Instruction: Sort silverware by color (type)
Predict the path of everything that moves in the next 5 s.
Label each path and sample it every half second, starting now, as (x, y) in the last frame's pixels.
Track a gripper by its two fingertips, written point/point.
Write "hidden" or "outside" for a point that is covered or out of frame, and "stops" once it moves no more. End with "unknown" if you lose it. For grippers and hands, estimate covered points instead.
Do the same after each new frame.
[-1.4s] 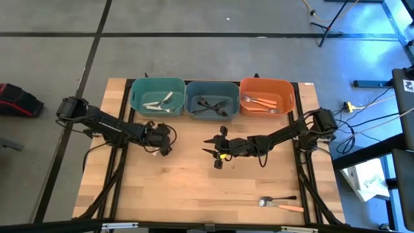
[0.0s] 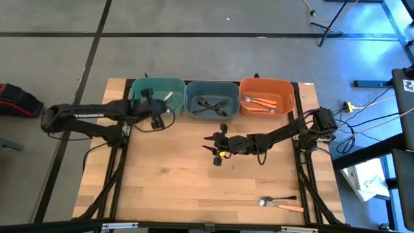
robot's left gripper: (163, 105)/(163, 105) (166, 89)/(166, 90) (167, 95)/(168, 95) (169, 94)/(170, 97) (181, 122)/(182, 126) (185, 143)/(184, 148) (182, 153)/(181, 157) stops
robot's right gripper: (202, 145)/(204, 139) (202, 140)/(204, 133) (202, 140)/(204, 134) (203, 141)/(205, 134) (224, 149)/(225, 143) (253, 174)/(256, 169) (268, 190)/(270, 183) (276, 200)/(277, 193) (276, 199)/(277, 193) (275, 198)/(276, 194) (270, 189)/(270, 189)

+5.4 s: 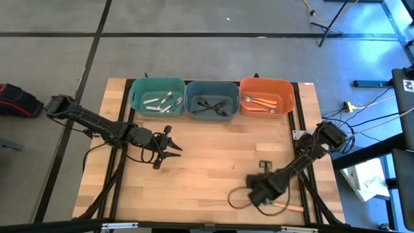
black fork: hidden (242, 155) (222, 129) (215, 114) (212, 106) (210, 108) (208, 110) stops
robot's right gripper: (261, 182)/(261, 182) (240, 156)/(240, 156) (217, 131)/(217, 131) (211, 113)/(211, 113) (213, 96)/(213, 96) (212, 97)/(212, 97) (212, 102)/(212, 102) (210, 106)/(212, 102) (229, 144)/(231, 137) (260, 186)/(262, 179) (275, 206)/(277, 199)

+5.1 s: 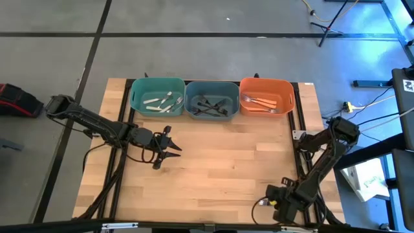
orange-handled fork: (281, 206) (281, 205) (275, 195) (269, 177) (265, 159) (271, 161) (273, 145) (270, 115) (267, 106) (265, 103) (264, 104)
robot's right gripper: (277, 206)/(278, 201) (273, 206)/(274, 202) (271, 200)/(271, 199) (258, 178)/(258, 178) (258, 158)/(258, 158) (262, 164)/(262, 164) (264, 148)/(264, 148) (264, 112)/(264, 112) (264, 97)/(264, 97) (259, 94)/(259, 94) (256, 91)/(256, 91)

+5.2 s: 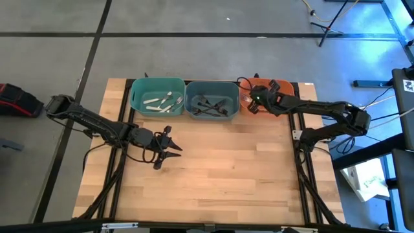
robot's left gripper: (182, 151)/(181, 155) (182, 151)/(181, 155) (184, 146)/(183, 151) (178, 142)/(178, 143) (170, 141)/(170, 141) (167, 140)/(167, 140) (164, 138)/(164, 138) stops
robot's right gripper: (258, 92)/(258, 92) (257, 96)/(260, 93) (242, 105)/(245, 99) (237, 135)/(237, 131) (244, 139)/(244, 139) (248, 139)/(248, 139) (251, 137)/(251, 137) (260, 136)/(260, 136) (261, 140)/(261, 140) stops

